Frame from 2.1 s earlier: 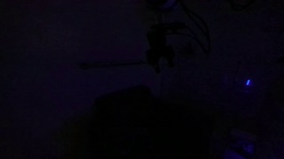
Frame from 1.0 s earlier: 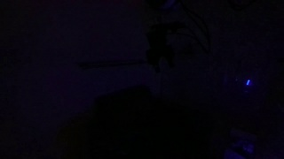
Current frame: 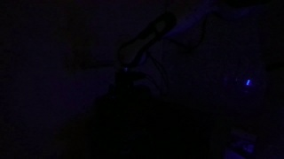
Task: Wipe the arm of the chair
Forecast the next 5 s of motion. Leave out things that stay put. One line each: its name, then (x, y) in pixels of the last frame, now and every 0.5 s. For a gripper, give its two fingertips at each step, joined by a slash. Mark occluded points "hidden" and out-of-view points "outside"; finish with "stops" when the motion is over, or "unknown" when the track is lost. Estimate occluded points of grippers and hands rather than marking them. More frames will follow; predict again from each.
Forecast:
dark cloth: (134, 141) (134, 141) (134, 141) (134, 141) (134, 142) (134, 143) (134, 143) (128, 137) (123, 135) (123, 138) (125, 142)
gripper: (128, 97)/(115, 101) (124, 100)/(111, 105) (125, 123)/(112, 131) (131, 131)/(119, 140) (129, 135)/(118, 145) (126, 140)/(119, 145) (123, 141)/(120, 143) (118, 130)/(115, 131) (111, 119)/(108, 120) (109, 133)/(107, 135) (114, 135)/(112, 137)

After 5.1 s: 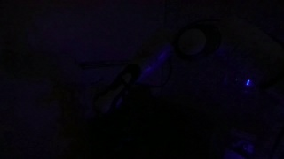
dark cloth: (125, 144) (128, 141) (132, 138) (132, 135) (122, 134) (120, 140) (129, 147) (142, 152) (145, 149) (130, 139) (122, 142)
gripper: (118, 137)/(116, 139) (138, 157)/outside (149, 151)/(146, 154) (125, 121)/(123, 123) (114, 134)/(112, 135) (114, 135)/(112, 136) (123, 143)/(120, 144) (144, 154)/(141, 156) (141, 137)/(139, 139) (116, 121)/(114, 123) (115, 138)/(113, 140)

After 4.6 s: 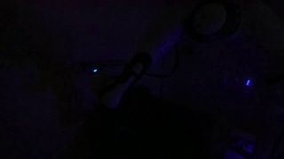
dark cloth: (126, 136) (122, 144) (129, 153) hidden hidden (134, 135) (122, 139) hidden hidden hidden (135, 151)
gripper: (116, 125)/(113, 127) (115, 138)/(112, 140) (118, 146)/(116, 147) outside outside (126, 123)/(124, 124) (114, 139)/(112, 141) (114, 153)/(111, 155) outside outside (127, 146)/(124, 148)

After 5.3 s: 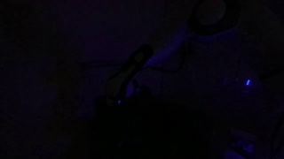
dark cloth: (131, 146) (123, 152) hidden hidden hidden hidden (127, 137) (128, 133) (131, 133) (138, 140) (145, 147)
gripper: (117, 136)/(114, 137) (108, 147)/(106, 148) outside outside outside outside (117, 126)/(115, 128) (119, 111)/(117, 113) (121, 126)/(119, 127) (122, 130)/(120, 132) (134, 136)/(132, 138)

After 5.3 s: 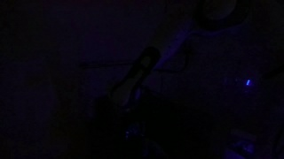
dark cloth: (148, 150) (141, 142) (133, 135) (122, 140) (119, 148) (129, 157) (141, 154) (145, 147) (123, 132) (116, 139) hidden
gripper: (142, 142)/(140, 144) (148, 142)/(146, 144) (125, 121)/(122, 123) (114, 135)/(112, 137) (115, 144)/(112, 146) (125, 156)/(122, 157) outside (141, 137)/(138, 139) (118, 118)/(116, 120) (108, 135)/(105, 137) (109, 149)/(106, 151)

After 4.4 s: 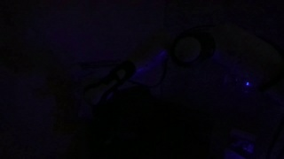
dark cloth: (116, 139) hidden hidden hidden (146, 148) (138, 139) (135, 139) (136, 144) (136, 149) (136, 148) (137, 146)
gripper: (109, 132)/(107, 133) (108, 146)/(106, 148) outside outside outside (129, 128)/(127, 130) (126, 131)/(124, 132) (130, 136)/(127, 138) (129, 134)/(120, 141) (128, 132)/(115, 140) (122, 117)/(108, 122)

